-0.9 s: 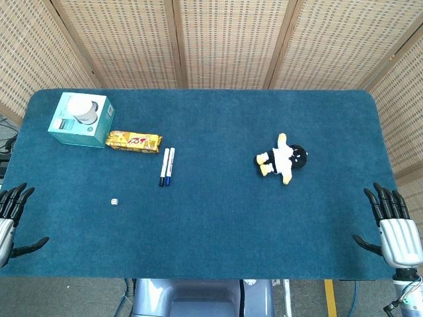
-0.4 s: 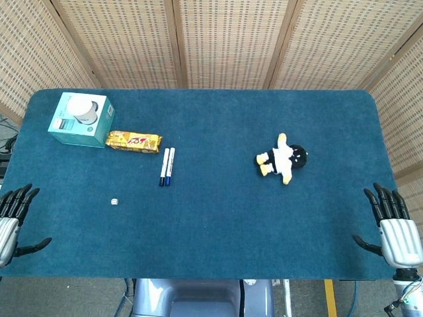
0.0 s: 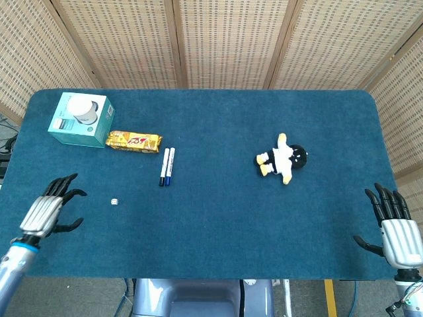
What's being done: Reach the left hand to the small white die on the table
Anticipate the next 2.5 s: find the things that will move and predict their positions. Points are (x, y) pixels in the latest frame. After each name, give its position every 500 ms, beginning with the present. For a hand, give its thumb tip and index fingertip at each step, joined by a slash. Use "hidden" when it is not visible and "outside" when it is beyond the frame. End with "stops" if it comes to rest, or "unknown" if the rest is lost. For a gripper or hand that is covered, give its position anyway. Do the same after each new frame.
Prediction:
small white die: (114, 201) (114, 201) (114, 201) (114, 202) (117, 200) (124, 188)
left robot hand: (83, 219)/(86, 195) (104, 210)/(107, 192) (110, 207)/(113, 197) (113, 206)/(116, 198) (116, 204)/(118, 196) (124, 192)/(125, 184)

